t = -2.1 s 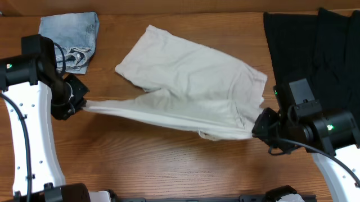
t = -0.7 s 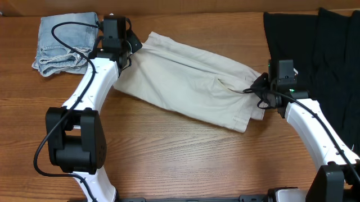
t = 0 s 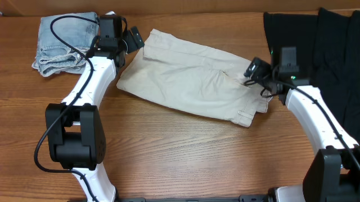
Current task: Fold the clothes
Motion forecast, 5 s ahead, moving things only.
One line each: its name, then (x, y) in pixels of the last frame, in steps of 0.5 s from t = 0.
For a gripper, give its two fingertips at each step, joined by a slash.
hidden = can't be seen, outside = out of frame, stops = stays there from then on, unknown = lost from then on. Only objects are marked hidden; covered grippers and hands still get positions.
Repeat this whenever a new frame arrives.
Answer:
beige shorts: (190, 79) (190, 79) (188, 81) (184, 86) (181, 92) (180, 93) (180, 93) (182, 90) (184, 85) (182, 85) (178, 85)
robot's left gripper: (114, 45)/(137, 35) (139, 66)/(161, 66) (129, 88)/(153, 87) (120, 107)/(145, 105) (116, 75)/(138, 74) (126, 80)/(141, 78) (129, 79)/(132, 79) (127, 66)/(128, 66) (130, 48)/(139, 46) (114, 61)/(138, 58) (107, 48)/(136, 45)
robot's right gripper: (249, 67)/(272, 80) (237, 71)/(261, 81) (237, 74)/(262, 84) (237, 76)/(262, 86) (238, 75)/(262, 85) (237, 76)/(262, 86) (237, 76)/(262, 85) (238, 75)/(262, 85) (236, 78)/(259, 87) stops

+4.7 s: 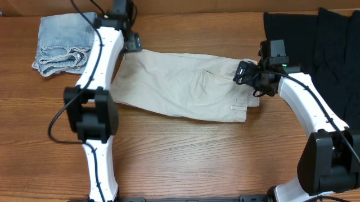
beige shorts: (181, 85) (177, 85) (172, 85) (173, 84) (193, 82) (213, 80) (210, 80) (208, 81) (206, 80) (207, 80) (194, 78)
robot's left gripper: (105, 50)/(131, 47) (111, 53)/(140, 52) (113, 54)/(141, 54) (114, 54)/(142, 54) (120, 59)/(146, 59) (150, 67)/(150, 67) (157, 77)/(157, 77) (157, 77)/(157, 77) (157, 77)/(157, 77) (155, 84)/(155, 83) (160, 84)/(160, 84)
robot's right gripper: (236, 76)/(259, 85) (240, 76)/(263, 84) (234, 84)/(251, 92) (229, 91)/(229, 91) (265, 84)/(265, 84) (273, 83)/(274, 85) (267, 82)/(285, 96) (260, 99)/(281, 113) (260, 101)/(262, 103) (259, 99)/(259, 100) (238, 71)/(239, 72)

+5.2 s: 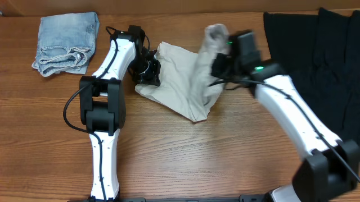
beige shorts: (184, 77) (180, 76) (175, 76) (164, 76) (161, 75) (162, 75) (165, 76) (178, 85) (200, 97) (196, 89) (183, 73)
robot's left gripper: (160, 84)/(160, 84) (164, 83)/(164, 83) (147, 85)/(149, 85) (109, 53)/(128, 48) (109, 49)/(132, 47) (121, 59)/(144, 63) (128, 65)/(149, 69) (151, 84)/(156, 85) (173, 93)/(177, 94) (175, 86)/(176, 86) (159, 70)/(160, 69)
robot's right gripper: (212, 65)/(213, 66) (180, 62)/(181, 62) (173, 66)/(174, 66) (147, 64)/(167, 68) (173, 66)/(194, 74) (196, 70)/(216, 80) (202, 80)/(224, 89) (204, 80)/(225, 90) (201, 80)/(219, 90) (223, 77)/(235, 88) (227, 74)/(238, 84)

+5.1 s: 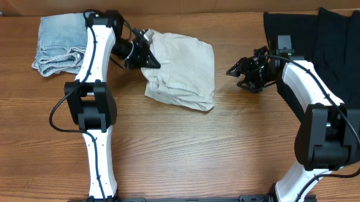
beige shorts: (180, 70) (172, 64) (168, 70) (173, 70) (178, 70) (178, 70) (152, 56) (153, 62) stops
robot's left gripper: (159, 64)/(159, 64) (148, 63)/(151, 62) (126, 86)/(149, 84) (139, 87)/(161, 87) (150, 86)/(155, 86) (149, 83)/(152, 82) (135, 54)/(138, 53) (120, 86)/(141, 83) (102, 72)/(130, 64) (126, 97)/(147, 83) (123, 99)/(140, 84)
robot's right gripper: (227, 73)/(238, 84) (226, 74)/(237, 84) (226, 75)/(238, 86) (226, 75)/(238, 86) (228, 77)/(241, 88) (228, 77)/(241, 88) (228, 77)/(241, 87) (229, 78)/(243, 88) (231, 78)/(245, 89) (231, 80)/(248, 91) (231, 80)/(248, 92)

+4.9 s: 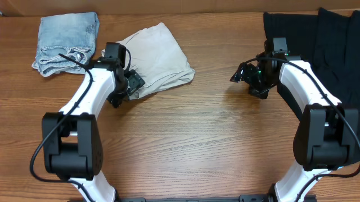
beige shorts: (153, 62) (153, 62) (153, 61) (143, 49) (110, 19) (65, 5) (49, 3) (60, 22) (65, 36) (65, 39) (66, 39)
robot's left gripper: (122, 101)/(139, 86) (127, 95)/(140, 83) (134, 86)/(134, 85) (122, 51)/(123, 50) (86, 13)/(87, 12) outside outside (60, 14)/(60, 14) (66, 66)/(88, 55) (50, 32)/(61, 27) (49, 56)/(49, 56)

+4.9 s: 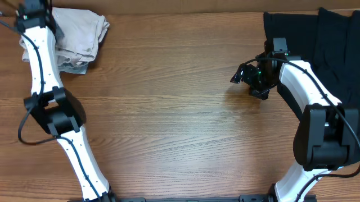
robot's left gripper: (43, 40)/(43, 40) (44, 61)/(54, 56) (19, 22)/(49, 7) (19, 22)/(50, 6) (20, 22)/(50, 6) (20, 22)/(50, 6) (20, 22)/(50, 7) (20, 22)/(50, 7) (21, 24)/(51, 9) (16, 48)/(51, 30) (31, 64)/(78, 51)
robot's right gripper: (231, 81)/(249, 92) (231, 79)/(251, 91) (273, 37)/(305, 50) (287, 67)/(321, 74) (304, 41)/(342, 52) (265, 103)/(298, 100) (252, 116)/(282, 110) stops

